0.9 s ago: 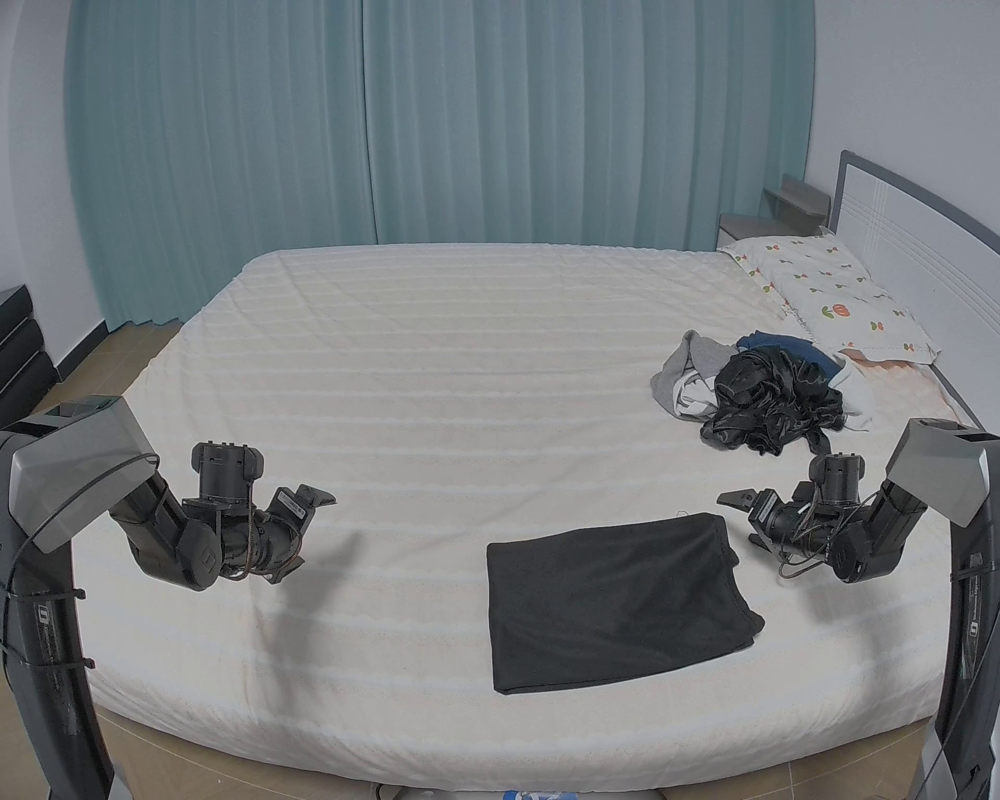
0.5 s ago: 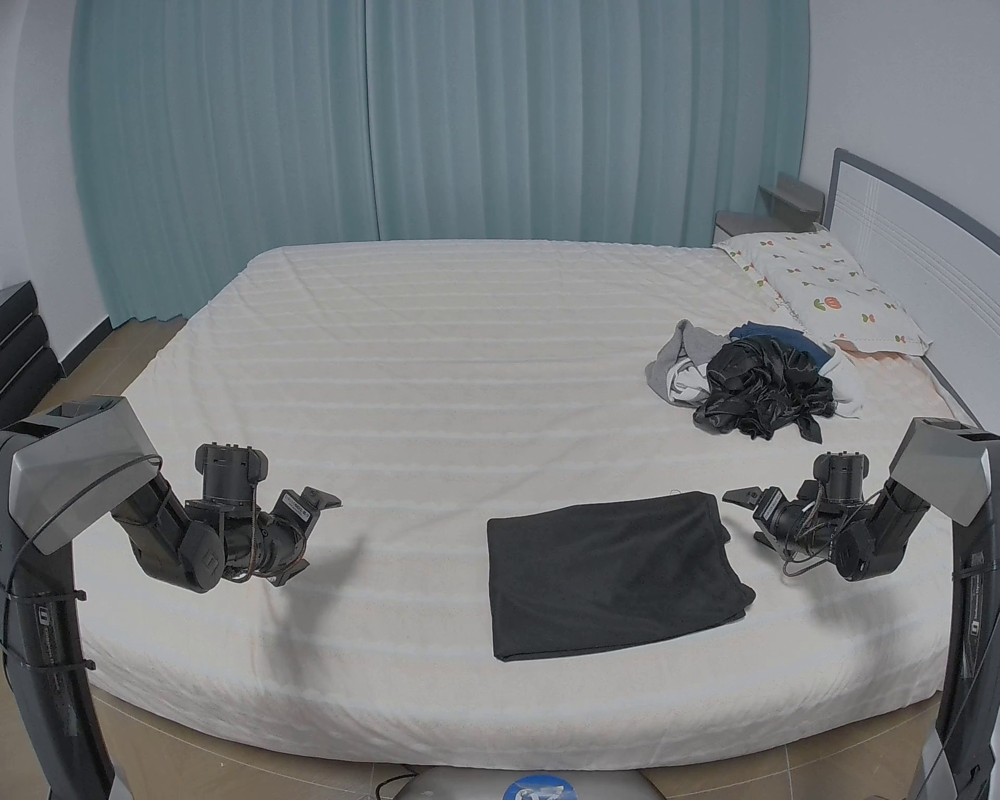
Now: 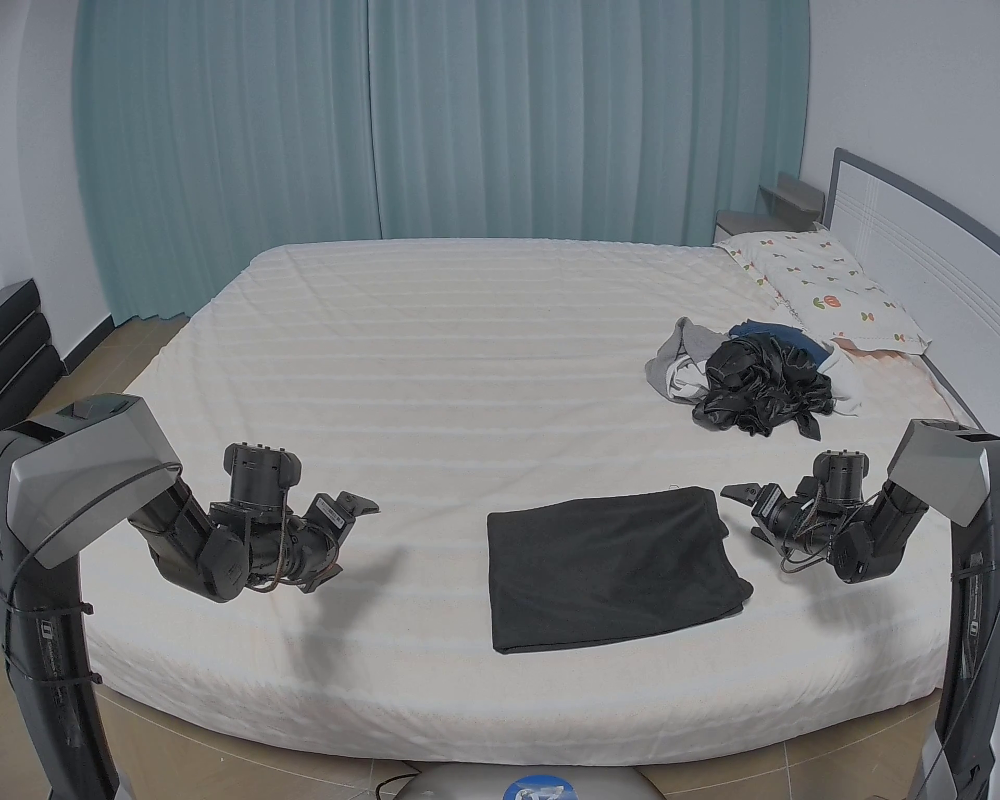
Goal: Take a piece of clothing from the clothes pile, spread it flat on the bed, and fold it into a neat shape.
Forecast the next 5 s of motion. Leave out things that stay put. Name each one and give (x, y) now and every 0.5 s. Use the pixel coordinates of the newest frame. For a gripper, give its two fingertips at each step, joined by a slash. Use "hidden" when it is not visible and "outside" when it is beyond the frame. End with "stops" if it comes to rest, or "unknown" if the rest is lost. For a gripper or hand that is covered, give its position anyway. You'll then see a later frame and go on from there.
folded black garment: (609, 570) (558, 573) (553, 578) (550, 581) (550, 581) (548, 581) (553, 582) (553, 586) (548, 590) stops
robot's left gripper: (348, 567)/(385, 510) (368, 567)/(413, 517) (404, 576)/(460, 549) (417, 587)/(474, 564) (436, 578)/(454, 571) (436, 574)/(440, 572) (432, 574)/(435, 572) (427, 576)/(431, 574) (420, 580)/(424, 578) (418, 584)/(422, 582) (420, 590)/(424, 589)
robot's right gripper: (730, 487)/(759, 525) (727, 494)/(756, 532) (717, 499)/(747, 536) stops

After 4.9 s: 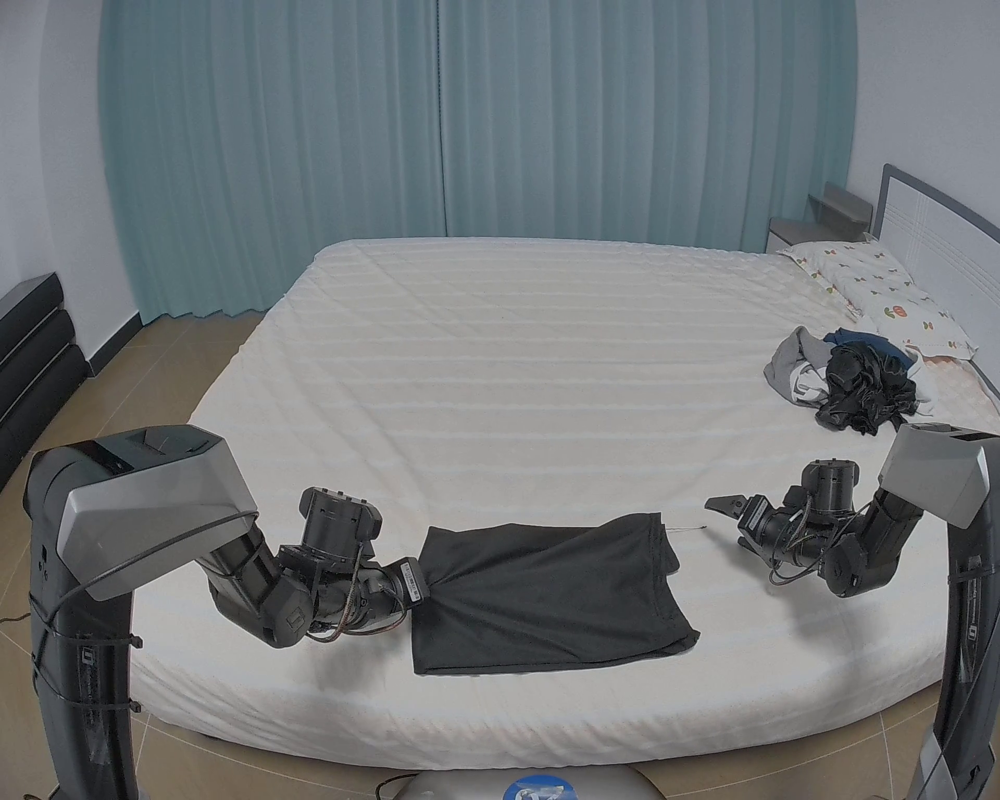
robot's left gripper: (420, 590)/(424, 589) (423, 591)/(427, 589) (395, 606)/(456, 581) (354, 573)/(414, 542) (250, 529)/(308, 488) (118, 544)/(168, 509) (42, 602)/(94, 595) (16, 642)/(67, 650) (30, 653)/(85, 667) (49, 658)/(106, 684) (51, 653)/(117, 694)
robot's right gripper: (710, 499)/(741, 536) (711, 500)/(741, 536) (714, 494)/(744, 531) (733, 448)/(763, 487) (806, 442)/(839, 479) (891, 523)/(924, 527) (885, 730)/(927, 671) (927, 684)/(977, 641) (942, 669)/(987, 641) stops

